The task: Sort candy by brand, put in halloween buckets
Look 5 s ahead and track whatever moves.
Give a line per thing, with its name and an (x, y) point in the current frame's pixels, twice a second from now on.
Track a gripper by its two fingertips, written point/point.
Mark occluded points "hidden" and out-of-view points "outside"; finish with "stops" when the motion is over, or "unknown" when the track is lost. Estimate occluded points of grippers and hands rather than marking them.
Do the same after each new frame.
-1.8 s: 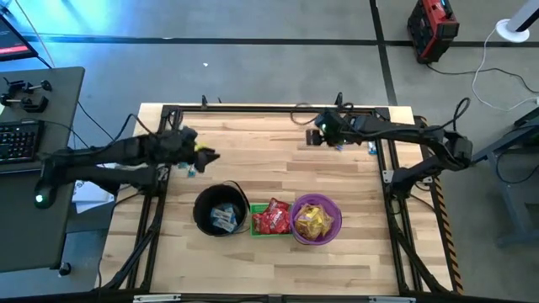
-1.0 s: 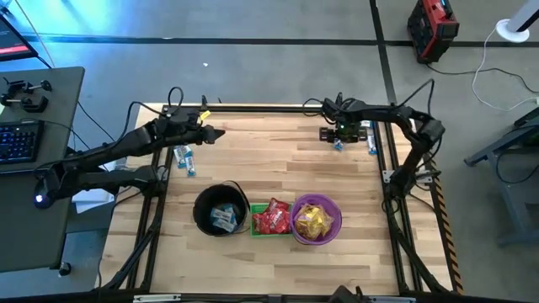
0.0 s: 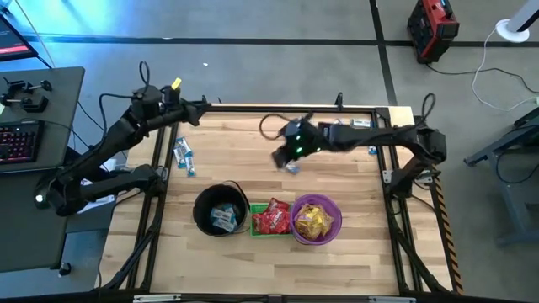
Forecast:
blue and white candy bar: (287, 164) (282, 169) (281, 171) (280, 170) (278, 168) (275, 166) (272, 165) stops
robot's right gripper: (274, 156)/(274, 156) (265, 170)/(265, 169) (271, 175)/(274, 163) (273, 173)/(275, 167) (267, 165)/(267, 165) (241, 180)/(241, 180) (264, 156)/(266, 154) (274, 168)/(271, 157) (276, 165)/(273, 157) (272, 162)/(272, 161) (268, 155)/(268, 155)

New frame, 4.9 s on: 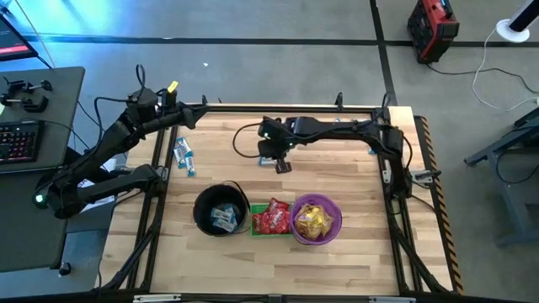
blue and white candy bar: (269, 162) (269, 162) (269, 162) (269, 162) (265, 164) (247, 176) (232, 186) (229, 202) (229, 210) stops
robot's left gripper: (204, 106)/(209, 108) (204, 106)/(209, 108) (204, 107)/(209, 109) (204, 107)/(209, 109) (204, 107)/(209, 109) (204, 106)/(209, 108) (206, 107)/(211, 108) (208, 110)/(213, 111) (208, 131)/(214, 134) (187, 168)/(196, 168) (186, 164)/(195, 162)
robot's right gripper: (269, 156)/(269, 156) (279, 154)/(279, 154) (277, 162)/(285, 161) (275, 164)/(282, 164) (280, 165)/(280, 165) (259, 153)/(259, 153) (242, 179)/(242, 179) (236, 194)/(236, 192) (242, 174)/(242, 163) (278, 142)/(282, 134) (277, 145)/(281, 138)

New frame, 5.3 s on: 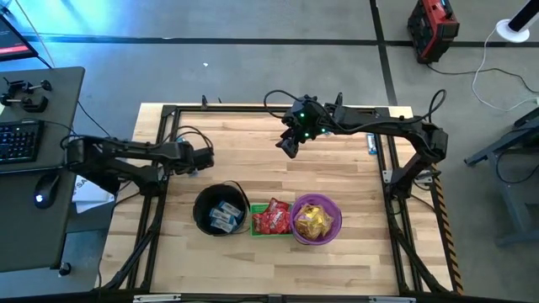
blue and white candy bar: (191, 165) (197, 159) (209, 146) (214, 198) (218, 214) stops
blue and white candy bar: (333, 126) (333, 126) (333, 126) (333, 126) (333, 126) (332, 126) (332, 125) (331, 125) (334, 125) (315, 121) (256, 164)
robot's left gripper: (188, 167)/(198, 165) (200, 168)/(203, 168) (213, 146)/(213, 146) (217, 198)/(217, 198) (215, 204)/(215, 207) (209, 184)/(210, 193) (235, 145)/(240, 148) (242, 143)/(247, 145) (242, 144)/(246, 148) (225, 116)/(228, 120) (219, 108)/(223, 113)
robot's right gripper: (277, 145)/(281, 137) (277, 146)/(282, 138) (277, 146)/(282, 138) (278, 146)/(282, 138) (277, 144)/(281, 136) (298, 143)/(306, 139) (330, 127)/(339, 132) (328, 120)/(336, 125) (330, 126)/(336, 128) (316, 119)/(316, 119) (256, 166)/(256, 166)

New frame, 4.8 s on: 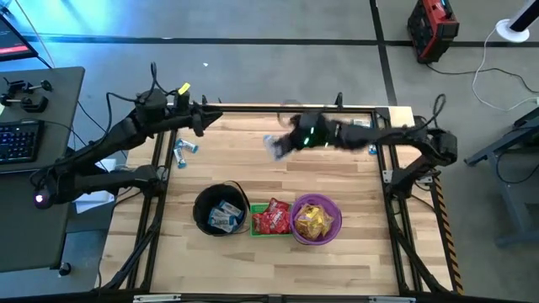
blue and white candy bar: (272, 147) (232, 190) (224, 215) stops
blue and white candy bar: (187, 146) (187, 146) (187, 146) hidden hidden hidden hidden (218, 157) stops
robot's left gripper: (218, 108)/(222, 113) (219, 108)/(224, 113) (220, 114)/(224, 119) (197, 142)/(206, 145) (192, 146)/(201, 148) (195, 142)/(196, 143) (196, 146)/(196, 146) (221, 156)/(221, 156) (214, 146)/(217, 148) (210, 153)/(219, 152) (212, 154)/(222, 152)
robot's right gripper: (276, 140)/(276, 140) (234, 184)/(234, 184) (225, 205)/(226, 202) (247, 184)/(248, 173) (267, 168)/(269, 157) (268, 175)/(271, 165) (268, 175)/(270, 164) (267, 173)/(269, 163) (266, 173)/(269, 163) stops

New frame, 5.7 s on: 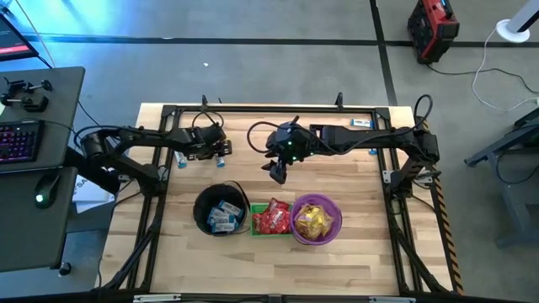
blue and white candy bar: (218, 157) (219, 156) (217, 148) (219, 174) (221, 200) (223, 210) stops
blue and white candy bar: (371, 144) (371, 144) (371, 144) (371, 144) (371, 144) (371, 144) (371, 144) (371, 144) (371, 143) (361, 145) (359, 148)
robot's left gripper: (210, 158)/(220, 156) (208, 159)/(217, 158) (218, 147)/(218, 147) (219, 152)/(219, 152) (220, 217)/(220, 217) (226, 195)/(228, 200) (223, 137)/(228, 144) (237, 117)/(242, 121) stops
robot's right gripper: (263, 168)/(266, 157) (260, 166)/(263, 156) (260, 166)/(263, 156) (266, 156)/(269, 145) (277, 154)/(280, 143) (291, 148)/(295, 137) (336, 152)/(346, 149) (369, 141)/(370, 141) (371, 143)/(371, 142) (364, 143)/(364, 143) (337, 158)/(337, 158)

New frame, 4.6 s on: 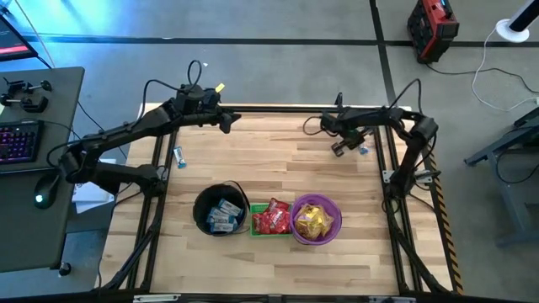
blue and white candy bar: (359, 146) (359, 148) (358, 148) (358, 148) (336, 155) (309, 163) (303, 165) (303, 165) (291, 158) (260, 164) (227, 203)
robot's left gripper: (234, 111)/(240, 115) (236, 113)/(242, 117) (236, 113)/(242, 117) (234, 111)/(241, 116) (234, 111)/(241, 116) (234, 112)/(241, 116) (234, 117)/(241, 121) (234, 116)/(241, 120) (244, 106)/(247, 109) (240, 98)/(239, 101) (240, 111)/(240, 115)
robot's right gripper: (358, 145)/(358, 145) (332, 156)/(332, 156) (363, 139)/(363, 139) (360, 145)/(360, 145) (332, 156)/(332, 156) (295, 156)/(295, 156) (297, 165)/(302, 158) (299, 169)/(306, 160) (302, 160)/(303, 159) (260, 158)/(260, 158) (234, 198)/(234, 198)

